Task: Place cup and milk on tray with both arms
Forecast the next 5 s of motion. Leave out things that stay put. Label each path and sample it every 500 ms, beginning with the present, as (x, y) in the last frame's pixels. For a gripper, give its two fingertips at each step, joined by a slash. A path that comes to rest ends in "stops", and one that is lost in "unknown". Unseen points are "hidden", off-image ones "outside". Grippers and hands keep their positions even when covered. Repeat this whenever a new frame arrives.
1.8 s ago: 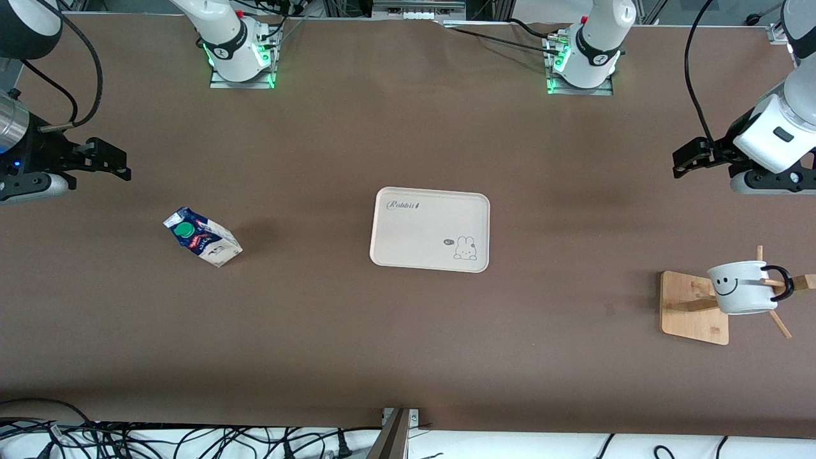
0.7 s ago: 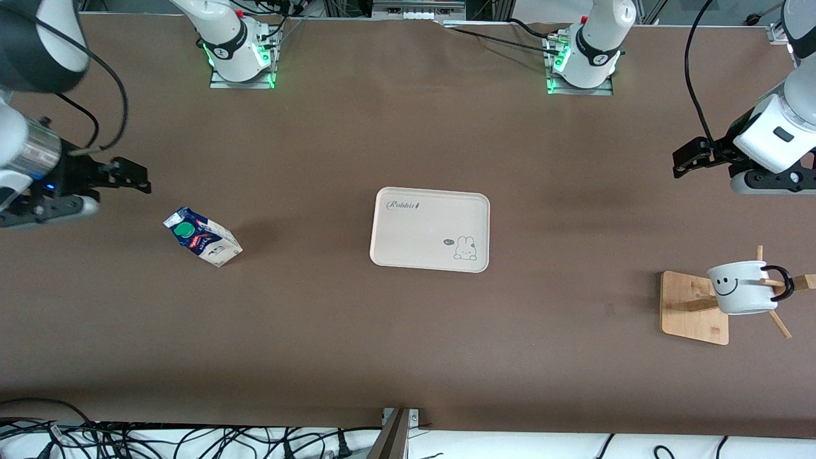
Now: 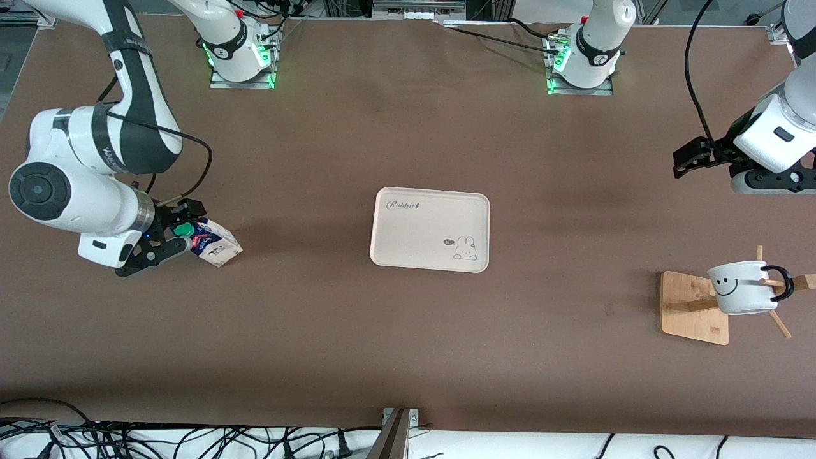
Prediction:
blue and white milk carton: (204, 237) (204, 237) (207, 237) (237, 233) (266, 230) (322, 217) (385, 212) stops
robot's left gripper: (677, 173)/(728, 173) (677, 173)/(728, 173) (677, 173)/(728, 173) (677, 173)/(728, 173) (677, 173)/(728, 173) (677, 173)/(729, 173) (676, 173)/(726, 173) (674, 179)/(723, 179) (674, 182)/(724, 182) (683, 204)/(732, 203) (697, 214)/(742, 204)
robot's right gripper: (159, 234)/(198, 217) (166, 237)/(203, 220) (172, 233)/(199, 220) (177, 231)/(195, 222) (206, 223)/(225, 216) (309, 193)/(329, 191) (373, 191)/(392, 191) (375, 199)/(394, 199) (368, 200)/(401, 200) (344, 209)/(385, 211) (211, 193)/(258, 194)

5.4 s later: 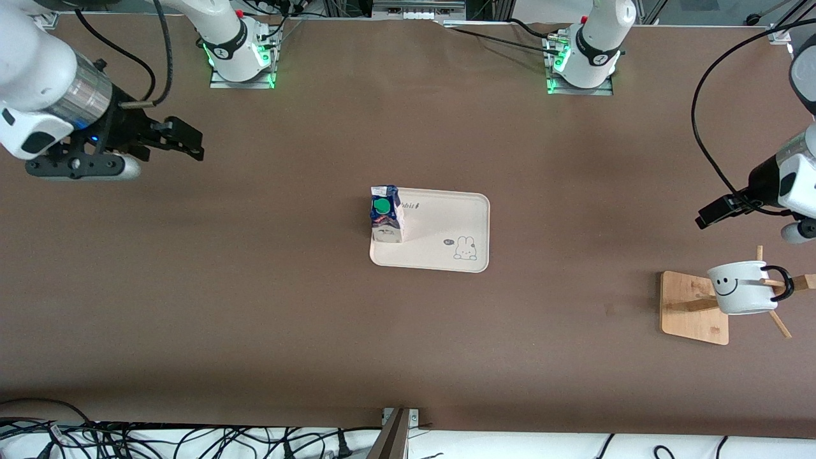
white smiley mug: (746, 287) (746, 287) (746, 287) (746, 287) (747, 285) (746, 282) (728, 281) (694, 278) (669, 259) (647, 208) (616, 163)
robot's left gripper: (700, 224)/(741, 211) (707, 241)/(736, 226) (721, 265)/(734, 247) (727, 284)/(737, 266) (731, 287)/(733, 283) (733, 287)/(733, 286) (716, 285)/(716, 284) (673, 279)/(674, 278) (645, 258)/(647, 258) (638, 190)/(640, 190) (604, 138)/(607, 139)
robot's right gripper: (149, 155)/(199, 155) (108, 144)/(156, 142) (98, 151)/(148, 148) (89, 156)/(141, 153) (94, 170)/(145, 168) (104, 172)/(157, 167) (104, 171)/(157, 167) (104, 171)/(157, 167) (99, 171)/(152, 168) stops

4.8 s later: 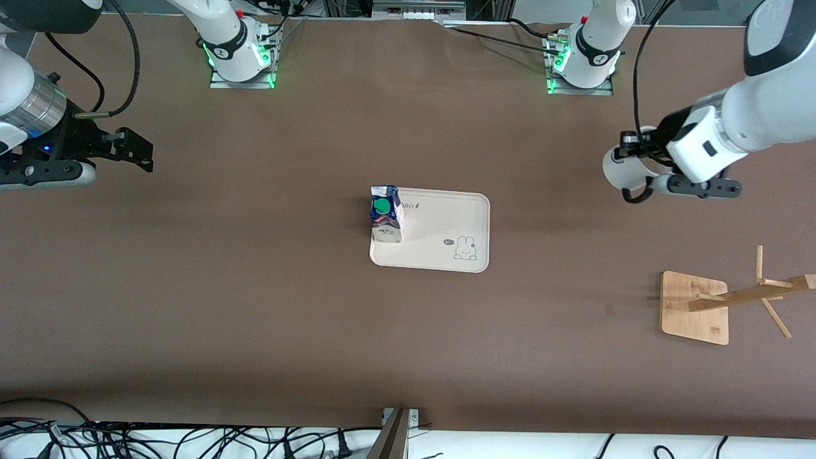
white smiley mug: (632, 172) (597, 153) (566, 147) hidden hidden (456, 217) stops
robot's left gripper: (617, 156)/(620, 156) (588, 132)/(590, 133) (537, 150)/(539, 151) (471, 172)/(473, 172) (441, 193)/(443, 193) (439, 208)/(441, 208) (436, 214)/(438, 214) (431, 214)/(443, 214) (433, 212)/(468, 212) (467, 200)/(510, 198) (562, 212)/(611, 210)

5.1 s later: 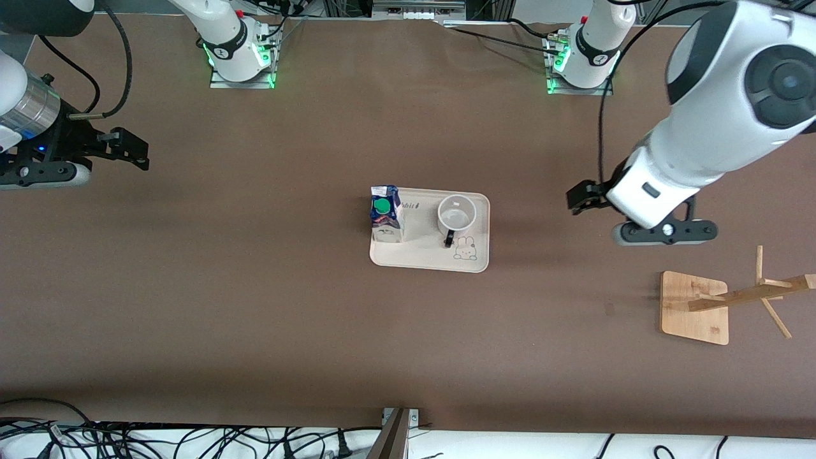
robot's left gripper: (574, 209)/(624, 207) (636, 191)/(688, 194) (665, 201)/(714, 200) (660, 163)/(711, 165) stops

